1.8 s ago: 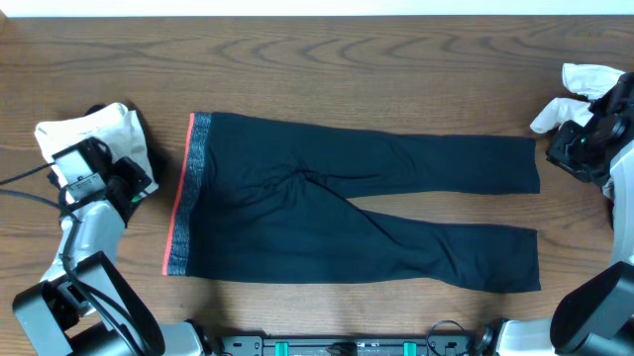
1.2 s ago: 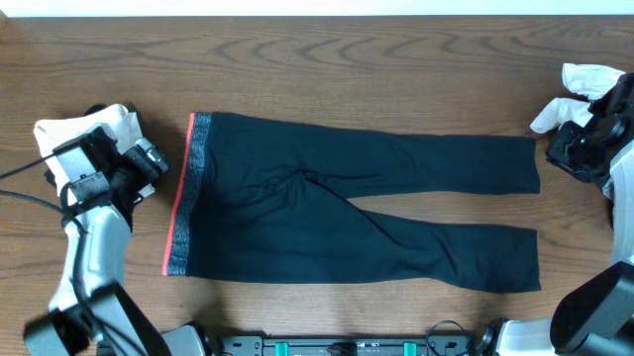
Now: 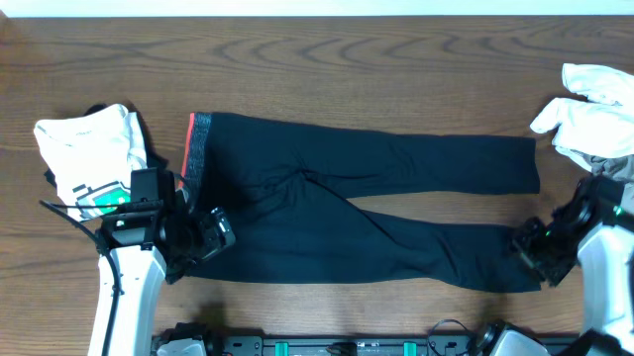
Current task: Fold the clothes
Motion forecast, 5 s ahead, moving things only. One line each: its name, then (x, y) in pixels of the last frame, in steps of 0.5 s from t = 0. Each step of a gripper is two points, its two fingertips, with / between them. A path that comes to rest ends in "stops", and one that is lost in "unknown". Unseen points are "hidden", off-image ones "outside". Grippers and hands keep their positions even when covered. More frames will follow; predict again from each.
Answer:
robot's left gripper: (194, 260)/(235, 235) (201, 286)/(238, 253) (204, 290)/(236, 252) (204, 290)/(236, 252) (204, 290)/(236, 252) (204, 291)/(236, 253) (202, 293)/(234, 256) (198, 294)/(224, 253) (194, 282)/(207, 252) (201, 272)/(201, 271) (195, 282)/(195, 281)
robot's right gripper: (505, 252)/(517, 265) (483, 269)/(502, 298) (488, 260)/(501, 289) (511, 260)/(522, 291) (527, 271)/(534, 292) (539, 271)/(540, 273) (539, 271)/(539, 271) (539, 271)/(539, 271) (539, 271)/(539, 271) (539, 271)/(539, 271) (533, 279)/(533, 279)

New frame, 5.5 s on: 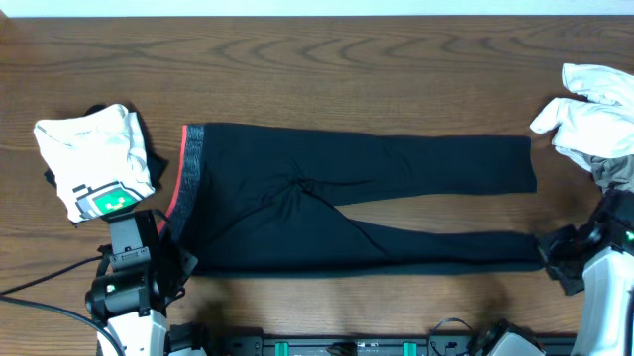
dark leggings with red waistband: (327, 201) (339, 183) (345, 172) (343, 170) stops
robot's left gripper: (176, 267)/(177, 266) (153, 206)/(154, 205) (166, 175)/(167, 174) (177, 151)/(178, 150) (181, 150)/(182, 149) (187, 133)/(188, 132) (179, 134)/(196, 120) (195, 161)/(210, 150) (176, 152)/(191, 141) (181, 161)/(196, 151) (194, 176)/(195, 176)
robot's right gripper: (551, 262)/(551, 262) (588, 224)/(588, 224) (578, 207)/(578, 207) (549, 175)/(549, 175) (546, 169)/(546, 169) (537, 156)/(537, 156) (517, 132)/(546, 156) (509, 149)/(539, 171) (518, 144)/(552, 168) (517, 148)/(550, 172) (517, 150)/(550, 173)

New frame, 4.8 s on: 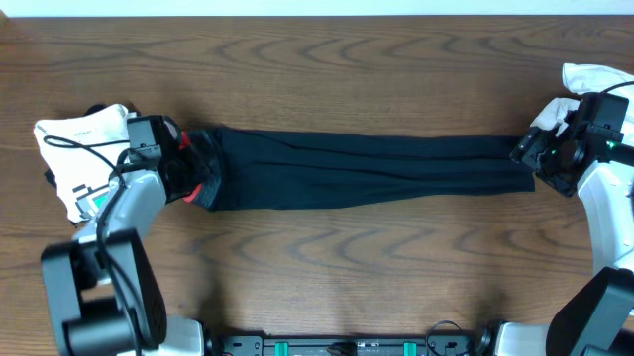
dark leggings with red waistband: (339, 168) (339, 168) (339, 168) (337, 170) (324, 176) (321, 177) (321, 177) (321, 177) (324, 178) (327, 179) (322, 178)
robot's left gripper: (199, 169)/(200, 169) (178, 190)/(178, 189) (197, 160)/(201, 156) (210, 182)/(214, 179) (190, 201)/(191, 200) stops
robot's right gripper: (517, 149)/(550, 173) (516, 150)/(550, 174) (517, 151)/(550, 174) (516, 152)/(549, 175) (517, 152)/(550, 176) (501, 166)/(533, 185) (503, 162)/(506, 164) (501, 174)/(501, 174) (532, 178)/(532, 178) (536, 177)/(536, 177) (522, 142)/(522, 143)

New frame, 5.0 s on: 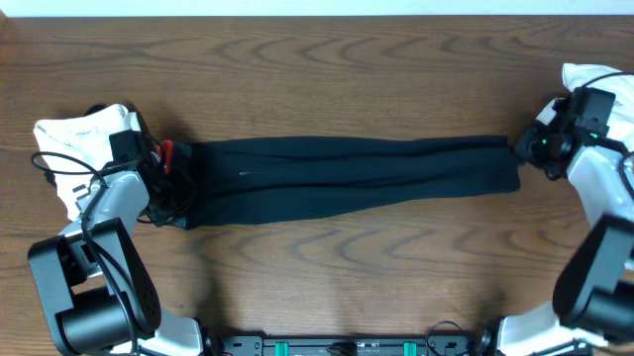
dark leggings with red waistband: (322, 178) (322, 178) (322, 178) (322, 178) (322, 178) (322, 178) (355, 187) (406, 189) (386, 189) (365, 189) (355, 189)
robot's left gripper: (190, 202)/(191, 201) (189, 202)/(190, 201) (189, 202)/(191, 201) (189, 203)/(191, 201) (189, 203)/(191, 201) (189, 204)/(193, 200) (188, 179)/(226, 158) (188, 186)/(227, 166) (189, 192)/(228, 171) (190, 196)/(228, 174) (190, 198)/(229, 176)
robot's right gripper: (522, 142)/(522, 143) (501, 148)/(519, 162) (503, 166)/(523, 182) (499, 162)/(519, 177) (485, 152)/(497, 160) (489, 159)/(489, 159) (537, 180)/(537, 180) (595, 169)/(595, 169) (510, 151)/(510, 151) (427, 164)/(427, 164) (384, 169)/(384, 169)

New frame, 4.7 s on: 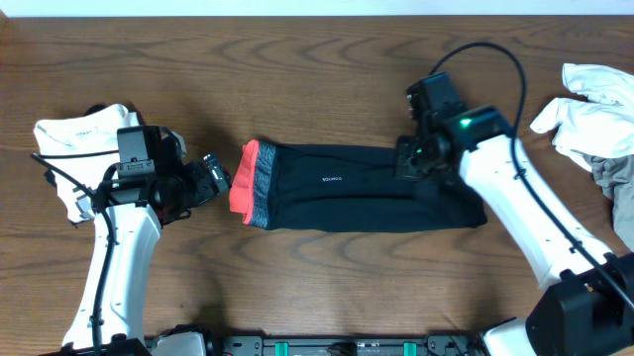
dark leggings with red waistband: (357, 189) (353, 189) (353, 189) (352, 189) (352, 189) (352, 189) (357, 189) (360, 190) (355, 190) (333, 185) (306, 184)
robot's left gripper: (190, 196)/(228, 174) (190, 198)/(229, 176) (190, 198)/(229, 176) (190, 198)/(229, 176) (196, 192)/(233, 171) (227, 194)/(258, 176) (252, 198)/(285, 185) (255, 207)/(279, 196) (263, 210)/(265, 209) (231, 192)/(232, 191) (209, 187)/(211, 187)
robot's right gripper: (405, 169)/(405, 169) (383, 170)/(383, 170) (379, 165)/(381, 166) (363, 164)/(389, 168) (384, 174)/(413, 178) (387, 173)/(415, 177) (387, 173)/(415, 177) (387, 174)/(415, 178) (388, 174)/(415, 178) (419, 162)/(443, 169) (495, 172)/(519, 185)

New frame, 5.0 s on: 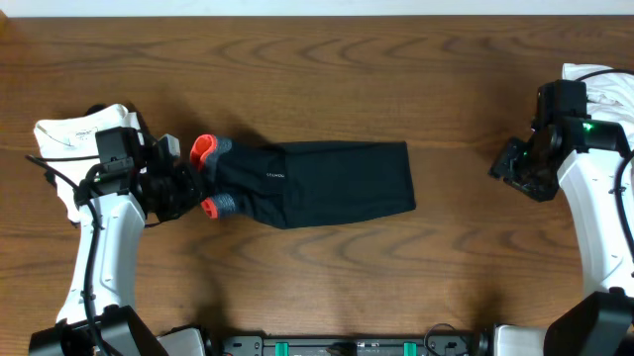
dark leggings with red waistband: (306, 184) (306, 184) (304, 185) (302, 186) (301, 187) (301, 187) (301, 187) (300, 187) (297, 184) (284, 179) (266, 177)
robot's left gripper: (209, 187)/(211, 187) (211, 192)/(212, 191) (202, 204)/(222, 189) (189, 229)/(223, 200) (213, 249)/(229, 207) (217, 238)/(225, 194) (220, 243)/(223, 198) (214, 231)/(212, 198) (195, 203)/(195, 201) (180, 168)/(181, 167) (167, 153)/(169, 151)
robot's right gripper: (495, 172)/(519, 185) (485, 172)/(510, 184) (475, 172)/(501, 183) (475, 172)/(501, 182) (472, 175)/(498, 185) (469, 181)/(495, 191) stops

